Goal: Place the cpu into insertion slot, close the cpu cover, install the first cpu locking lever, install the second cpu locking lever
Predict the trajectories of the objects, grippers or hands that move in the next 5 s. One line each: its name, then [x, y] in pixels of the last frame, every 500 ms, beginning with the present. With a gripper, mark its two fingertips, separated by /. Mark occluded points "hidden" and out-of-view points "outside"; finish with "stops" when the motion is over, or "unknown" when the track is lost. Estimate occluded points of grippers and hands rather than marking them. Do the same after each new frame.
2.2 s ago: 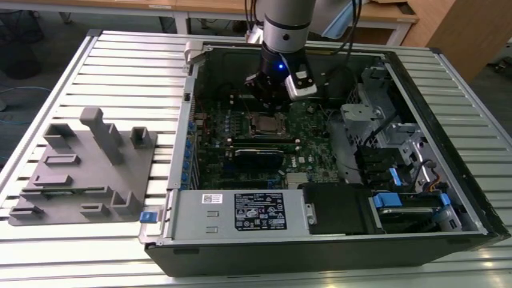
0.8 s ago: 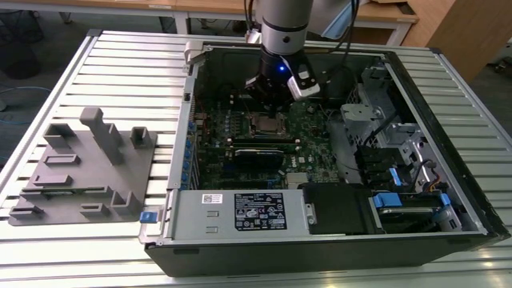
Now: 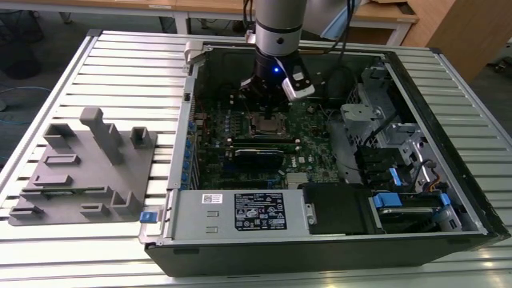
metal cpu locking lever: [275, 125] [273, 126] [270, 126] [270, 127] [269, 128] [269, 129] stops
gripper: [268, 123]/[267, 123] [263, 123]/[263, 123] [260, 124]/[259, 124] [259, 124]/[259, 124] [259, 125]/[259, 125] [258, 126]/[258, 126] stops

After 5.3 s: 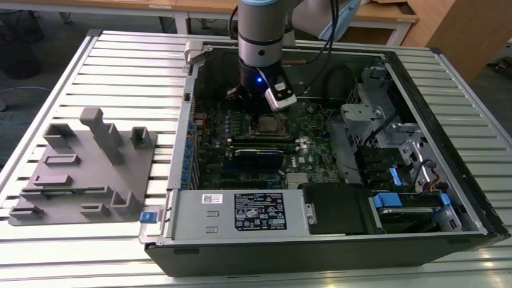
gripper: [256, 130]/[256, 130] [256, 130]/[256, 130] [256, 129]/[256, 129] [257, 126]/[256, 126] [257, 124]/[257, 124] [257, 124]/[257, 124] [261, 124]/[260, 124] [265, 125]/[265, 125] stops

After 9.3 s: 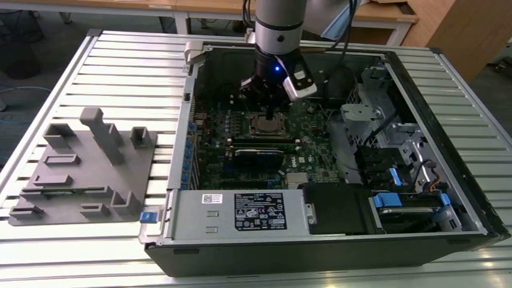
gripper: [270, 123]/[270, 123] [270, 121]/[270, 121] [271, 119]/[270, 119] [271, 117]/[271, 117] [271, 117]/[271, 117] [270, 117]/[270, 117] [269, 117]/[268, 117] [269, 117]/[268, 117] [268, 117]/[267, 117] [263, 117]/[263, 117] [258, 117]/[258, 117]

